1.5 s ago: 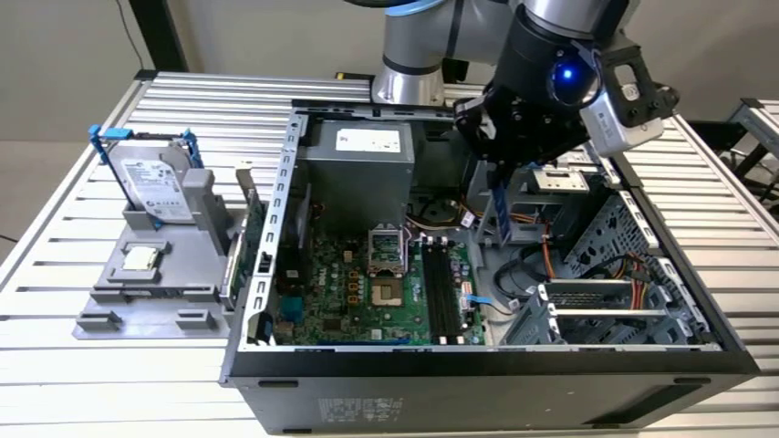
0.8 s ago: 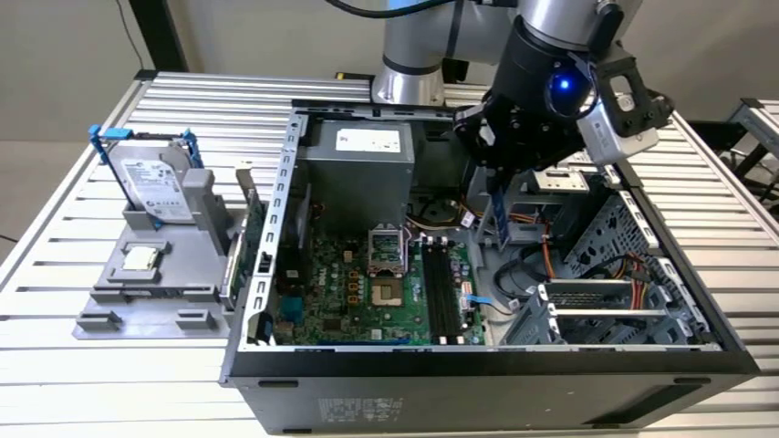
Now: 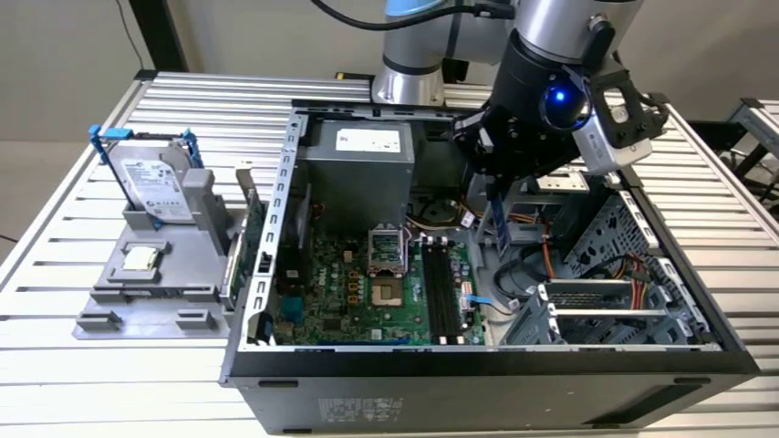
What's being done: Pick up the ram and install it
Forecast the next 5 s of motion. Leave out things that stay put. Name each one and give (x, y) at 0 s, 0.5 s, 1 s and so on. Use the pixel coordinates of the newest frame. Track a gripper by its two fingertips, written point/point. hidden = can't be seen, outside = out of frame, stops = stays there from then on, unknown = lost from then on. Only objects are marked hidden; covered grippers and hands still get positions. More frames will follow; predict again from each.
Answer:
blue RAM stick: (498, 218) (497, 221) (496, 224) (495, 227) (494, 232) (492, 236) (491, 240) (490, 242) (487, 243) (482, 245) (478, 248)
gripper: (495, 194)/(495, 194) (495, 198)/(495, 198) (494, 200)/(494, 200) (493, 204)/(493, 204) (492, 208)/(492, 208) (491, 213)/(491, 213) (491, 216)/(491, 216) (489, 218)/(489, 218) (486, 221)/(486, 221) (482, 222)/(482, 222) (480, 225)/(480, 225)

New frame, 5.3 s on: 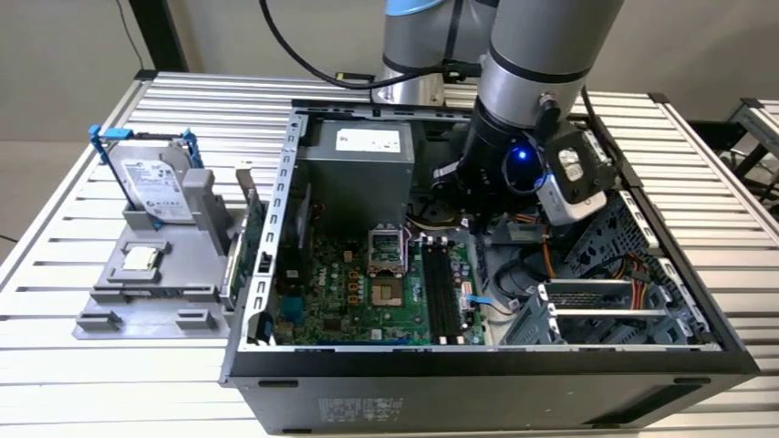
blue RAM stick: (476, 249) (474, 252) (472, 255) (469, 258) (468, 261) (466, 265) (465, 268) (463, 271) stops
gripper: (476, 228)/(476, 228) (472, 233)/(472, 233) (470, 237)/(470, 237) (469, 239)/(469, 239) (468, 242)/(468, 242) (468, 246)/(468, 246) (467, 251)/(467, 251) (466, 255)/(466, 255) (465, 257)/(465, 257) stops

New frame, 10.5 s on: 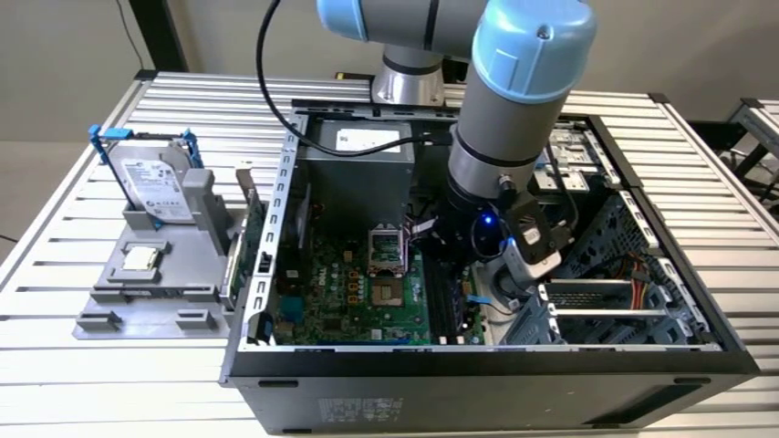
gripper: (453, 273)/(453, 273) (453, 274)/(453, 274) (453, 275)/(453, 275) (452, 277)/(452, 277) (452, 277)/(452, 277) (467, 275)/(438, 275) (486, 271)/(421, 272) (490, 264)/(423, 265) (494, 255)/(425, 256) (458, 261)/(458, 261) (458, 261)/(458, 261)

